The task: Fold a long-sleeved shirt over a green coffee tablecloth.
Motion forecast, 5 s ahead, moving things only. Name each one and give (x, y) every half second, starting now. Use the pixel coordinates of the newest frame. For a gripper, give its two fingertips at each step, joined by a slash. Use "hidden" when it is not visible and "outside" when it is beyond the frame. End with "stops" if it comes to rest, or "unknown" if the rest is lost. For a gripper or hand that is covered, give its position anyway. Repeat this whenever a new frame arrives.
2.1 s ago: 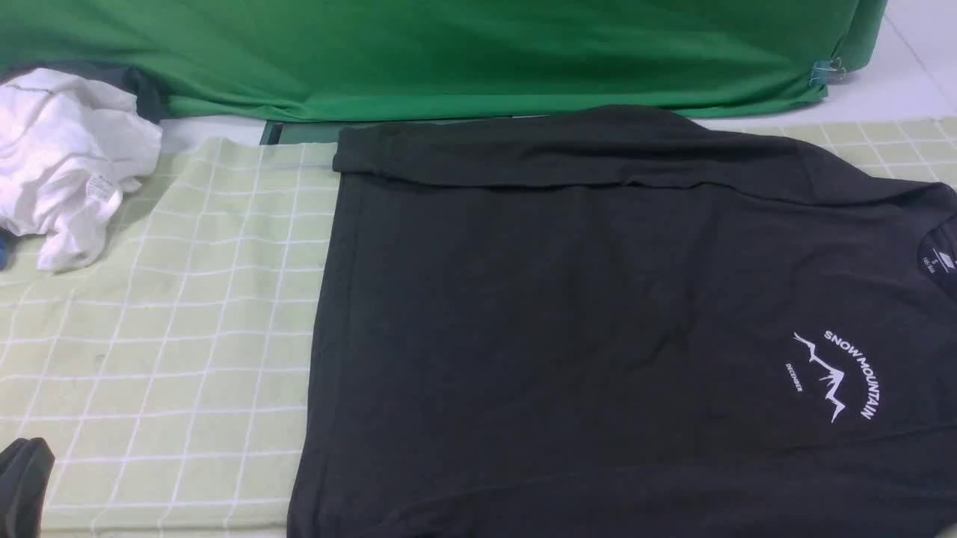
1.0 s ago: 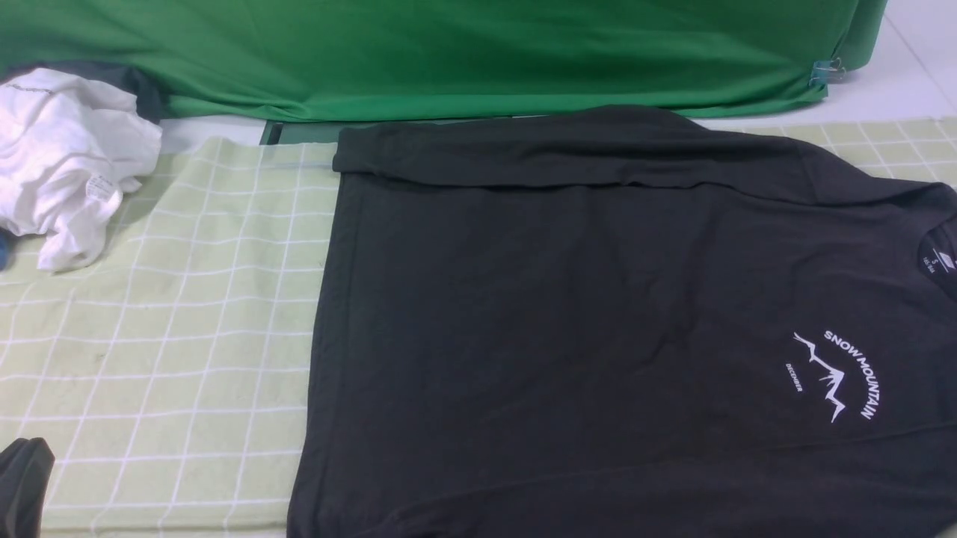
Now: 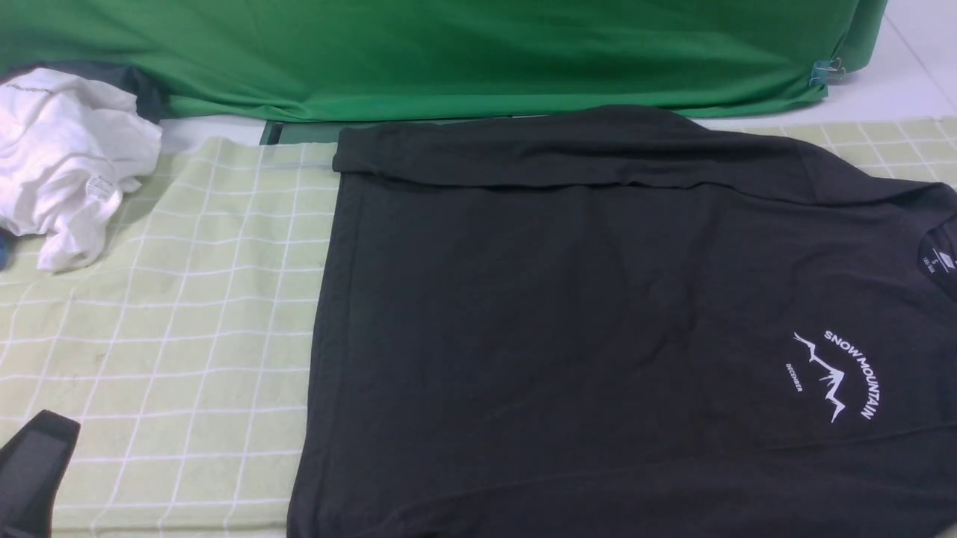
robot's left gripper: (54, 429)/(54, 428) outside (50, 308)/(53, 307) (298, 476)/(300, 475) outside outside outside outside/(385, 537) (383, 439)/(385, 439) (352, 205)/(355, 205) (355, 241)/(368, 237)

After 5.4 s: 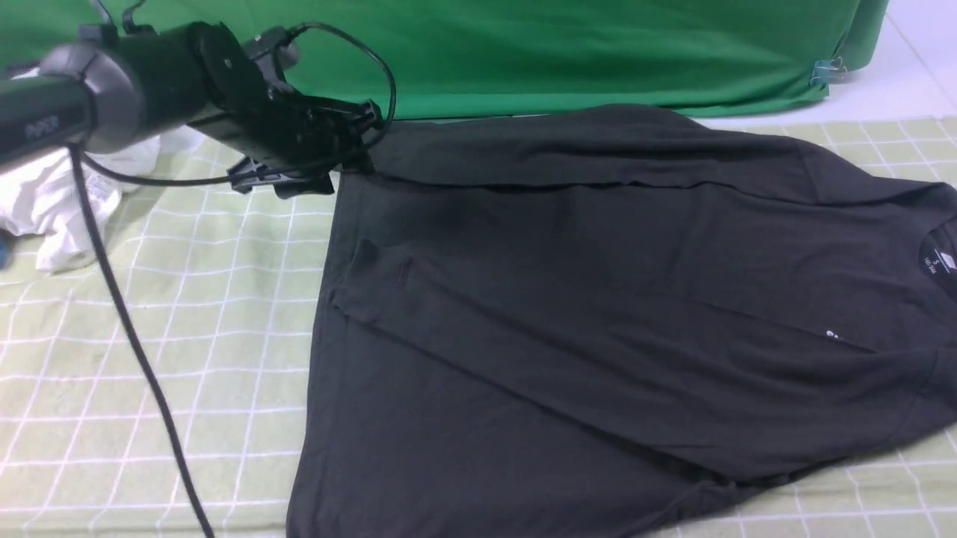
robot's left gripper: (334, 183)/(370, 167) (362, 183)/(393, 164) (360, 163)/(385, 139) (370, 143)/(372, 141) (367, 23)/(369, 21) (381, 202)/(384, 201) (357, 393)/(373, 384) (276, 424)/(357, 405) outside/(335, 532) outside outside

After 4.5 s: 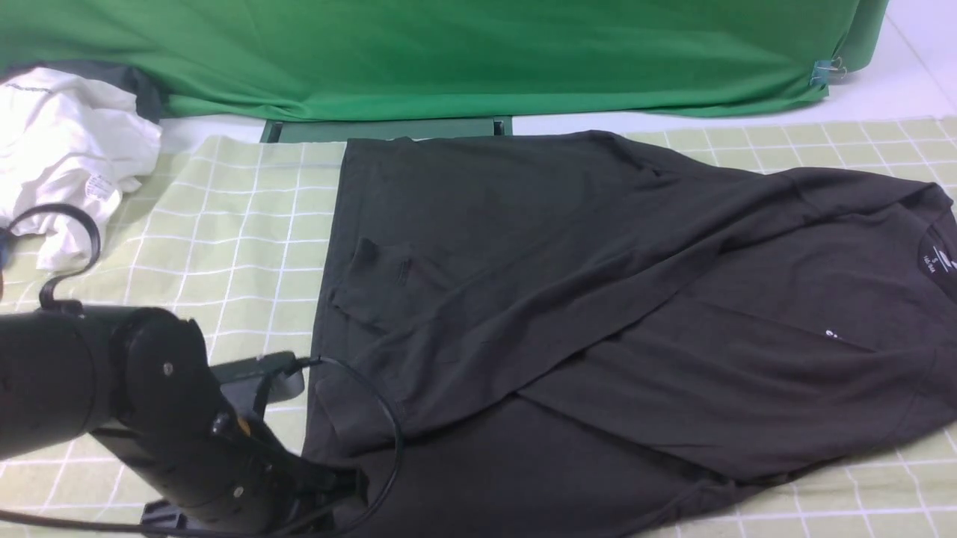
black long-sleeved shirt: (616, 332) (616, 332) (616, 332) (616, 332) (616, 332) (616, 332) (616, 352) (616, 372) (620, 347) (615, 323) (606, 289)
robot's left gripper: outside outside outside (311, 526)/(313, 527) (311, 525)/(314, 525) (311, 525)/(314, 525) outside outside (333, 410)/(337, 410) (316, 277)/(319, 277) (323, 204)/(326, 203)
robot's right gripper: outside outside (920, 478)/(929, 472) outside (756, 497)/(768, 458) (742, 477)/(754, 443) (753, 511)/(755, 509) outside (817, 397)/(819, 395) (734, 266)/(736, 265) (668, 184)/(670, 183)

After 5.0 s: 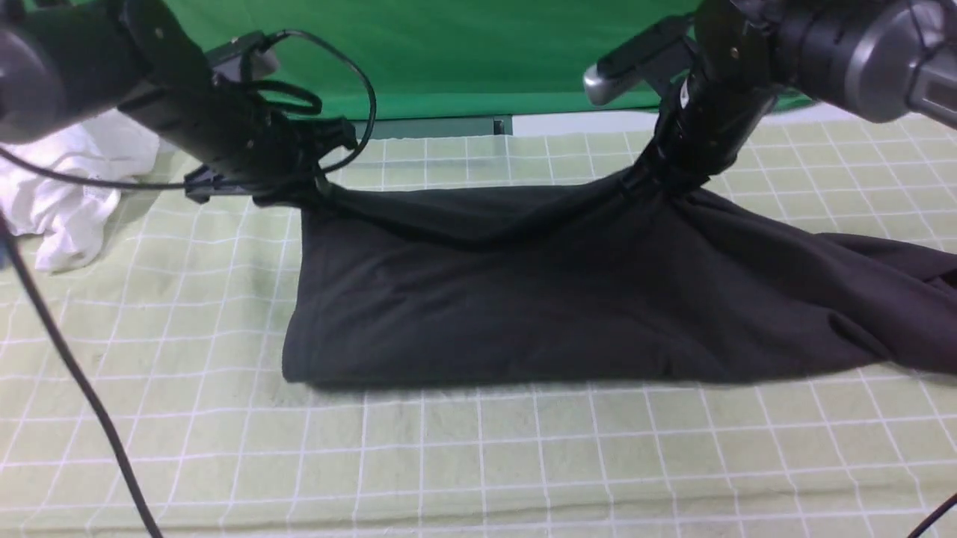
robot's left gripper: (324, 201)/(327, 201) (325, 215)/(327, 214) (316, 188)/(321, 185) (274, 91)/(321, 67) (346, 220)/(350, 219) (363, 218)/(364, 218) (375, 199)/(377, 199) (378, 197)/(379, 196) (378, 194)/(379, 193) (378, 193)/(380, 193) (371, 222)/(374, 221)
robot's right gripper: (666, 181)/(668, 180) (675, 188)/(677, 187) (662, 155)/(681, 140) (778, 93)/(784, 88) (944, 187)/(944, 187) outside outside outside outside outside outside

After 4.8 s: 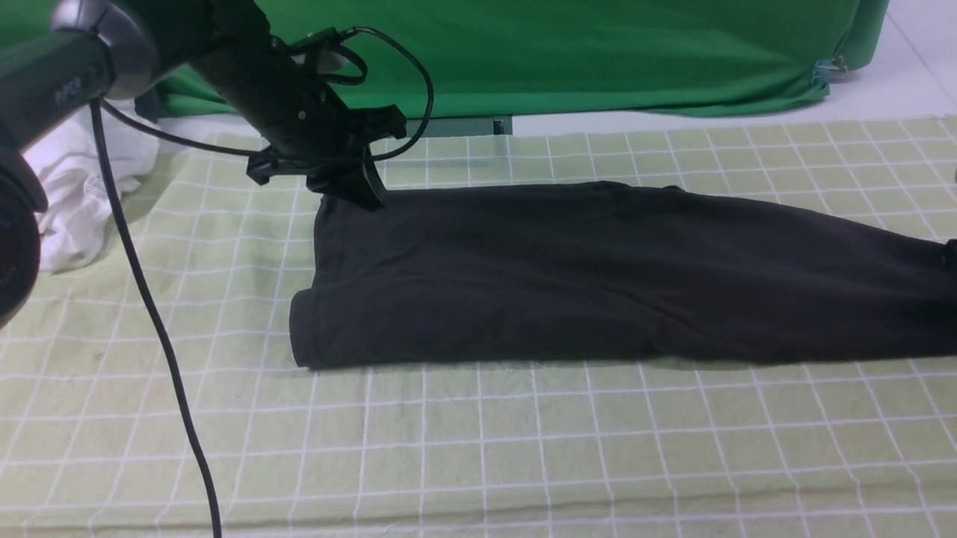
black long-sleeved shirt: (610, 278) (646, 281) (652, 275) (658, 278) (583, 273) (559, 283) (556, 285) (556, 288) (567, 299) (578, 363) (574, 382)
robot's left gripper: (377, 201)/(380, 200) (447, 297)/(451, 296) (430, 339)/(435, 339) (368, 217)/(375, 216) (256, 155)/(263, 153) (264, 153)/(272, 150) (333, 332)/(350, 329) (356, 379)/(396, 376) (406, 380)/(410, 380) (398, 469)/(403, 469) (383, 498)/(389, 498)
robot's right gripper: outside outside outside outside (583, 93)/(587, 93) (380, 229)/(437, 218) (707, 285)/(760, 269) (709, 362)/(758, 348) (735, 386)/(738, 385) (795, 455)/(799, 454) (797, 476)/(833, 465)

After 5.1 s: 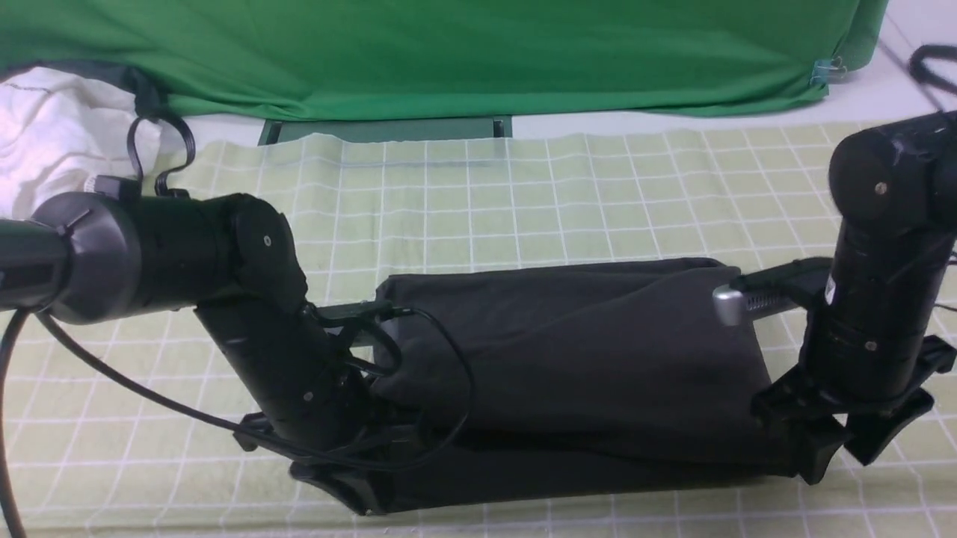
robot's left gripper: (370, 504)/(381, 504) (309, 426)/(360, 434) (296, 362)/(351, 370) (300, 350)/(353, 358) (294, 338)/(348, 348) (300, 312)/(353, 321) (303, 313)/(349, 321) (228, 335)/(229, 336) (25, 434)/(27, 435) (35, 231)/(37, 232) (73, 288)/(76, 289)
robot's right gripper: (799, 470)/(845, 455) (935, 340)/(939, 338) outside outside outside outside outside outside stops

